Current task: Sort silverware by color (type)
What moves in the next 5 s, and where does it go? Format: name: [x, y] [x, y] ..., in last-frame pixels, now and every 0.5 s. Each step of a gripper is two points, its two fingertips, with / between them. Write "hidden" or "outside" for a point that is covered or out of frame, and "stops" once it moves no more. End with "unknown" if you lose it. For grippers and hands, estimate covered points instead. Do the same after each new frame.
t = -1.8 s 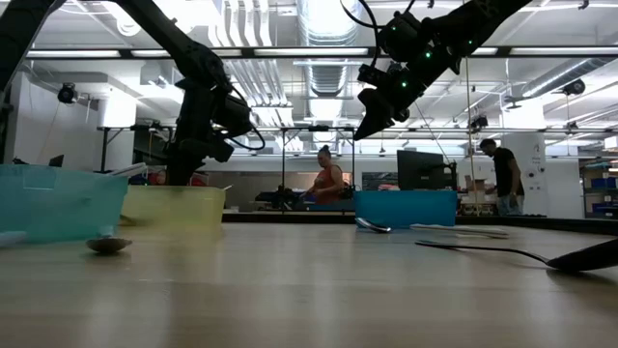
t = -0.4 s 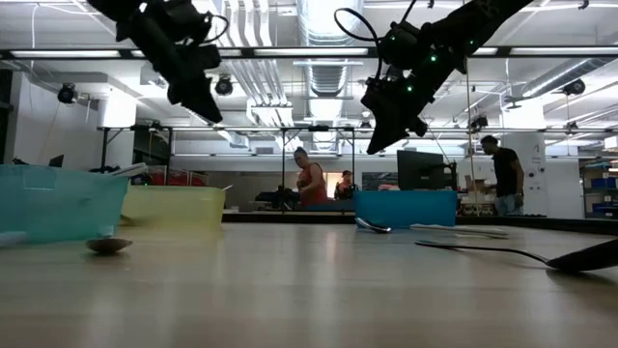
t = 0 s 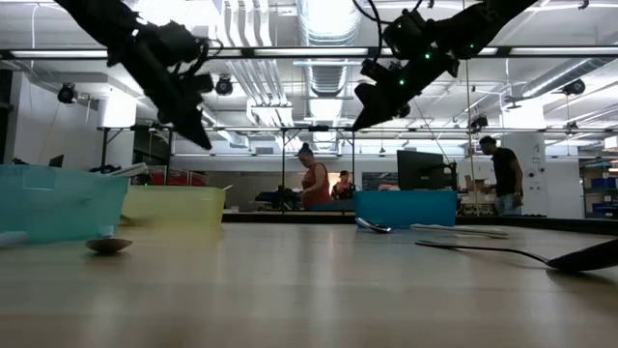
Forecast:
silver utensil: [188, 202] [188, 202] [188, 202] [186, 191] [180, 184] [171, 194] [165, 209] stops
robot's left gripper: [209, 147]/[210, 147] [194, 192]/[195, 192] [189, 209]/[190, 209] [191, 200]/[191, 200] [173, 180]/[173, 180] [168, 202]/[168, 202] [179, 202]/[179, 202] [178, 197]/[178, 197] [209, 154]/[211, 152] [241, 111]/[242, 108] [239, 101]/[238, 96]
robot's right gripper: [353, 129]/[353, 129] [359, 128]/[360, 128] [363, 129]/[363, 129] [367, 132]/[367, 132] [370, 134]/[370, 134] [372, 137]/[372, 137] [373, 138]/[373, 138] [374, 140]/[374, 140] [371, 135]/[371, 135] [359, 117]/[359, 117] [427, 145]/[427, 145]

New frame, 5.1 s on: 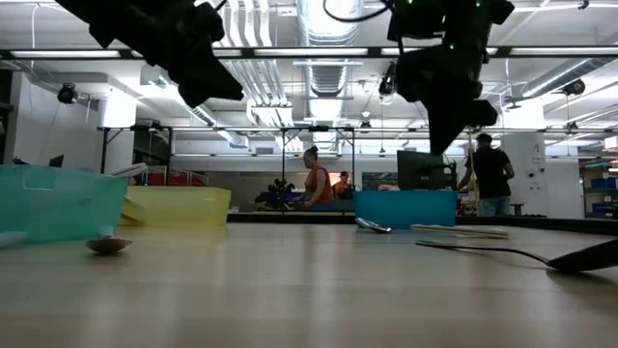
large silver spoon: [429, 228] [429, 228] [429, 228] [417, 207] [392, 166] [372, 144] [358, 132] [362, 136] [365, 140] [361, 140] [323, 130]
robot's left gripper: [241, 97]/[240, 91] [245, 83]/[244, 78] [245, 84]/[244, 79] [247, 84]/[245, 79] [267, 60]/[266, 55] [294, 105]/[291, 99] [323, 105]/[319, 100] [350, 132]/[349, 130] [348, 140]/[348, 140] [346, 143]/[346, 143] [314, 133]/[314, 133]
robot's right gripper: [434, 152]/[435, 152] [454, 208]/[458, 208] [454, 247]/[455, 242] [438, 226]/[438, 226] [409, 174]/[410, 174] [392, 153]/[392, 153] [384, 138]/[384, 138] [389, 144]/[390, 145] [390, 144]/[390, 145] [384, 144]/[385, 145] [380, 108]/[382, 113]

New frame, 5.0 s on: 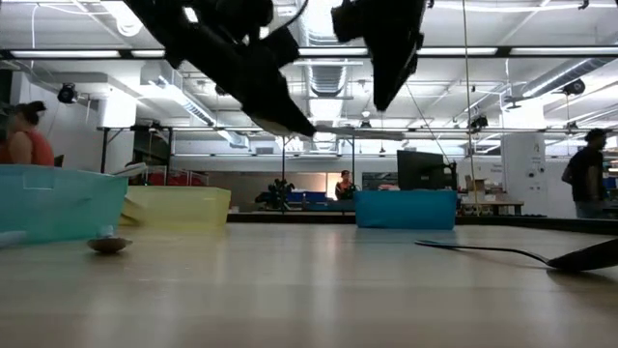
large silver spoon: [323, 130] [191, 46] [179, 35] [171, 29] [167, 27] [157, 36] [127, 65] [76, 116] [44, 152] [30, 161] [31, 162]
robot's left gripper: [314, 133]/[314, 133] [222, 58]/[222, 58] [170, 35]/[170, 35] [169, 34]/[169, 34] [168, 33]/[168, 33] [170, 35]/[167, 30] outside outside stops
robot's right gripper: [380, 108]/[382, 113] [337, 31]/[339, 43] [275, 27]/[277, 40] [229, 6]/[232, 20] [229, 12]/[231, 18] [230, 22]/[231, 25] [202, 39]/[203, 41] [151, 73]/[153, 75] [112, 110]/[114, 111] [95, 120]/[98, 121] [94, 122]/[98, 123]

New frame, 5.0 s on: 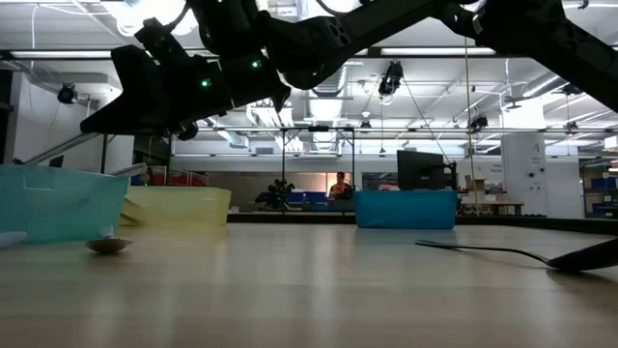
large silver spoon: [31, 162] [53, 189] stops
black spoon: [537, 255] [537, 255] [537, 255] [537, 255] [537, 255] [537, 255] [534, 253] [520, 241] [498, 233] [461, 238] [461, 238]
robot's left gripper: outside outside outside outside outside outside outside outside outside outside [265, 3]/outside
robot's right gripper: [94, 122]/[98, 123] [94, 132]/[103, 135] [133, 118]/[142, 124] [270, 92]/[274, 105] [379, 101]/[388, 114] [472, 180]/[481, 181] [478, 249]/[490, 248] [481, 257]/[483, 256] [421, 206]/[421, 206] [378, 143]/[378, 143] [383, 114]/[383, 114]

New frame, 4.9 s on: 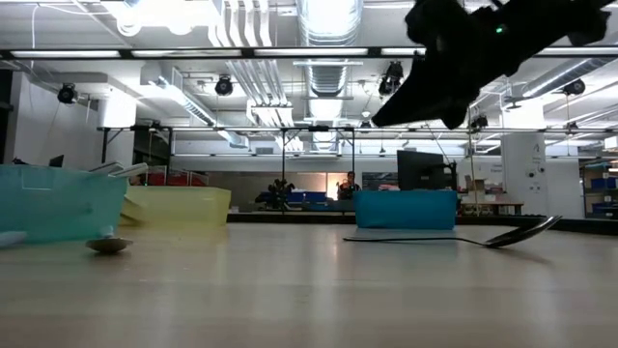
black spoon: [461, 238] [461, 238] [461, 238] [461, 238] [461, 238] [461, 238] [461, 238] [461, 238] [451, 224] [426, 190] [406, 159]
robot's left gripper: outside [318, 58]/[317, 55] [357, 130]/[358, 131] [378, 151]/[380, 154] [380, 207]/[382, 213] [376, 229]/[378, 237] [375, 231]/[377, 239] [375, 231]/[377, 238] [375, 231]/[377, 238] [366, 185]/[367, 191] [340, 130]/[338, 133]
robot's right gripper: [376, 124]/[376, 124] [454, 104]/[454, 105] [505, 90]/[505, 90] [582, 135]/[582, 135] [611, 137]/[616, 143] [561, 165]/[592, 182] [538, 202]/[571, 225] [506, 220]/[534, 246] [513, 236]/[517, 240] [486, 187]/[486, 187] [453, 104]/[453, 104]

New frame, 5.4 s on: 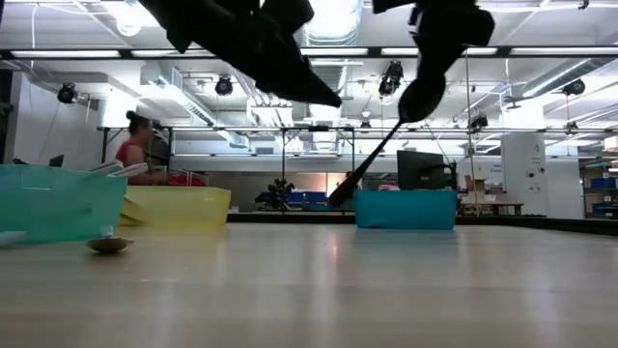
black spoon: [390, 134] [356, 103] [342, 93] [338, 64] [334, 31] [331, 16] [330, 18] [326, 15] [326, 26] [329, 32] [323, 15]
robot's left gripper: [338, 100]/[336, 97] [334, 162]/[336, 162] [356, 130]/[356, 130] [370, 95]/[370, 95] [365, 44]/[365, 44] [368, 16]/[368, 16] [367, 13]/[367, 13] [365, 5]/[365, 5] [362, 3]/[362, 3] outside outside
robot's right gripper: [422, 98]/[422, 98] [384, 72]/[384, 72] [371, 64]/[371, 64] [361, 40]/[362, 40] outside outside outside outside outside outside [360, 22]/[374, 23]

